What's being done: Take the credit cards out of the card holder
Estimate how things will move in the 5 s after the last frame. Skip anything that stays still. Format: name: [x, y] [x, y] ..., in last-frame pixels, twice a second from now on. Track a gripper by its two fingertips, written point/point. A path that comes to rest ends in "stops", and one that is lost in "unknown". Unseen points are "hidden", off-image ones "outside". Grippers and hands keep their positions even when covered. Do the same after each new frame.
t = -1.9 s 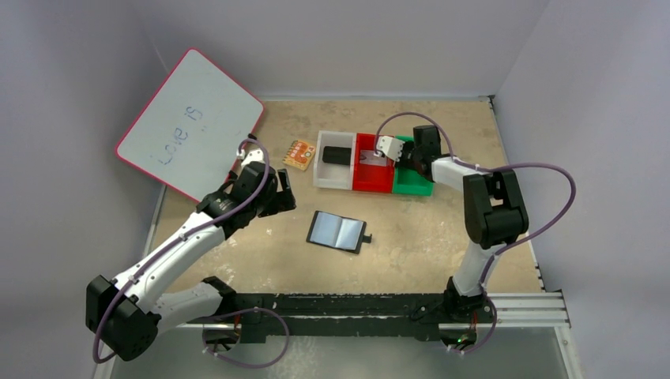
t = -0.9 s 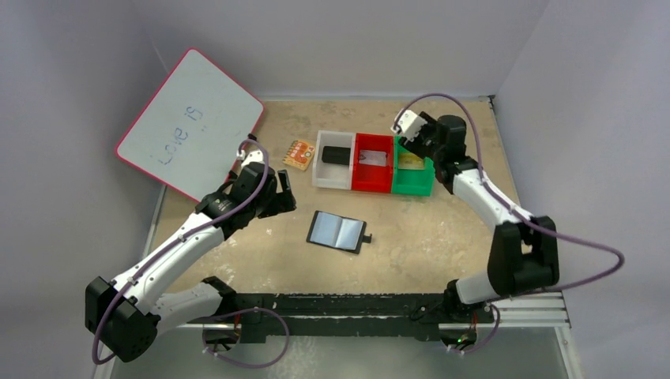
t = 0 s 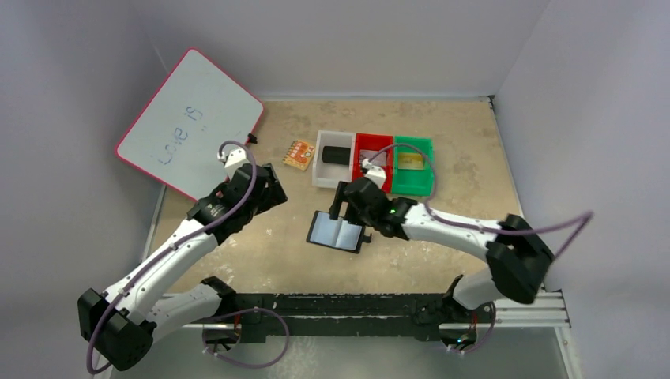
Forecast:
robot's left gripper: [253, 202]/[281, 190] [244, 201]/[272, 188] [244, 202]/[272, 188] [250, 203]/[278, 190] [286, 209]/[310, 201] [315, 220]/[336, 216] [293, 208]/[316, 201] [258, 200]/[283, 187] [249, 201]/[274, 187] stops
robot's right gripper: [331, 211]/[356, 215] [318, 226]/[341, 229] [319, 228]/[336, 230] [324, 229]/[335, 230] [332, 229]/[336, 230] [334, 228]/[338, 229] [327, 220]/[341, 224] [316, 224]/[335, 225] [315, 228]/[337, 227] [316, 230]/[339, 229] [318, 232]/[335, 232]

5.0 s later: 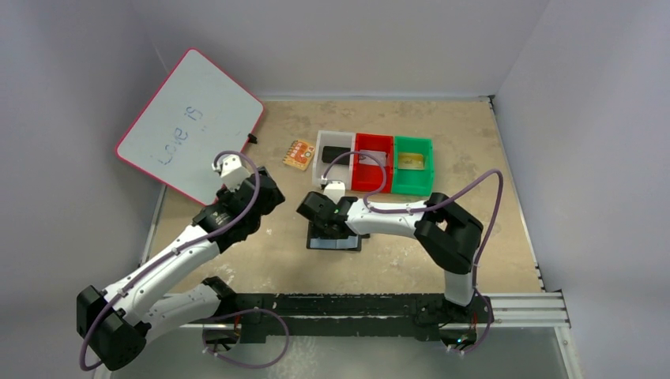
robot's left gripper: [250, 202]/[275, 188] [256, 204]/[280, 191] [284, 209]/[308, 199] [321, 217]/[340, 209] [329, 222]/[346, 212] [331, 223]/[345, 215] [343, 228]/[354, 222] [343, 231]/[355, 226] [308, 203]/[324, 197] [287, 222]/[304, 214] [299, 222]/[310, 217]
robot's right gripper: [318, 232]/[335, 232] [323, 231]/[330, 232] [328, 231]/[330, 232] [329, 233]/[331, 234] [327, 232]/[331, 234] [329, 230]/[338, 234] [350, 226]/[358, 230] [363, 227]/[370, 232] [352, 226]/[361, 231] [328, 225]/[336, 228] [322, 230]/[329, 232]

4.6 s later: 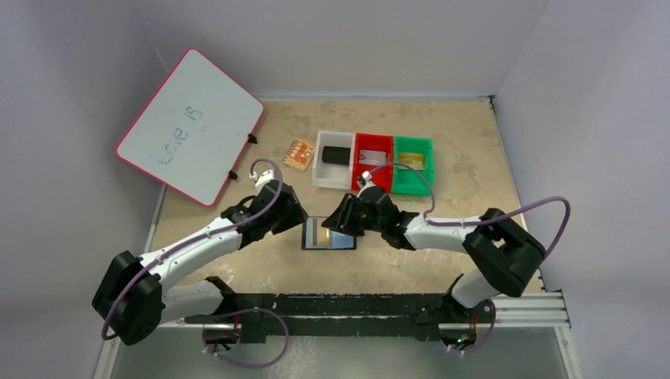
robot's left gripper: [291, 222]/[306, 215] [300, 221]/[311, 217] [310, 229]/[317, 225] [308, 235]/[315, 233] [310, 236]/[314, 235] [308, 235]/[311, 234] [307, 235]/[310, 234] [304, 233]/[312, 231] [317, 235]/[324, 233] stops
robot's right gripper: [323, 224]/[330, 227] [322, 229]/[329, 232] [325, 230]/[331, 233] [326, 229]/[330, 231] [326, 231]/[328, 232] [328, 232]/[328, 232] [331, 234]/[331, 234] stops

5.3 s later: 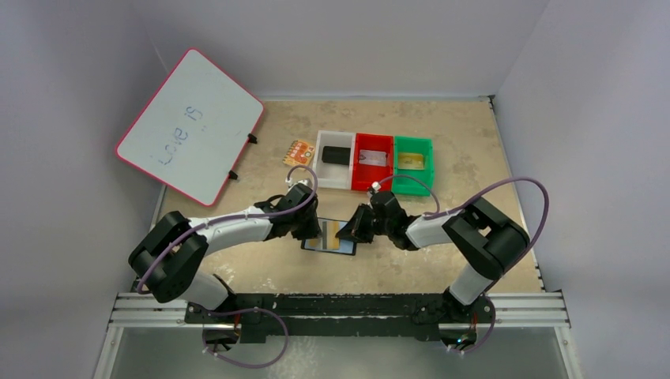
gold credit card with black stripe: [331, 235] [331, 235] [333, 235] [333, 235] [334, 235] [334, 236] [334, 236] [339, 234] [344, 230] [350, 214] [355, 200]
robot's left gripper: [317, 235]/[321, 234] [317, 235]/[321, 234] [317, 234]/[322, 234] [313, 235]/[322, 233] [318, 234]/[326, 232] [323, 235]/[328, 235] [323, 236]/[328, 235] [318, 234]/[324, 233] [318, 230]/[325, 229] [312, 215]/[325, 212] [297, 209]/[314, 205]
robot's right gripper: [337, 234]/[337, 235] [335, 233]/[335, 233] [338, 233]/[338, 233] [339, 233]/[339, 233] [339, 233]/[339, 233] [339, 234]/[339, 234] [338, 233]/[338, 233] [342, 232]/[342, 232] [346, 227]/[346, 227] [350, 216]/[350, 216] [361, 197]/[361, 197]

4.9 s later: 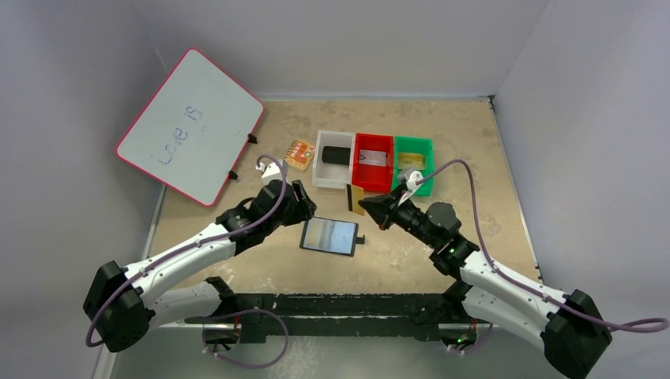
robot's left gripper: [299, 209]/[315, 206] [290, 210]/[310, 205] [289, 211]/[308, 206] [286, 213]/[305, 208] [280, 215]/[301, 210] stops
robot's right gripper: [359, 200]/[359, 200] [379, 174]/[379, 174] [415, 163]/[415, 163] [419, 162]/[419, 162] [414, 154]/[414, 154] [414, 158]/[414, 158] [413, 156]/[413, 156] [412, 161]/[413, 158] [412, 166]/[417, 155] [415, 133]/[428, 123] [410, 165]/[410, 165]

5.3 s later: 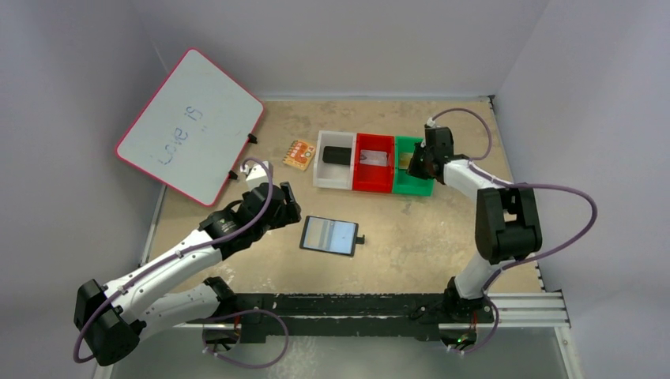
robot's left gripper: [276, 213]/[299, 207] [276, 213]/[298, 208] [276, 214]/[298, 208] [276, 214]/[298, 208] [274, 213]/[297, 207] [257, 214]/[281, 203] [247, 214]/[271, 201] [247, 216]/[271, 204] [251, 218]/[274, 206] [275, 225]/[296, 216] [298, 232]/[315, 226]
robot's right gripper: [408, 172]/[408, 172] [406, 171]/[406, 171] [407, 167]/[407, 167] [407, 166]/[408, 166] [416, 150]/[427, 153] [338, 217]/[354, 217] [313, 224]/[330, 224] [314, 228]/[330, 228] [318, 228]/[319, 228] stops

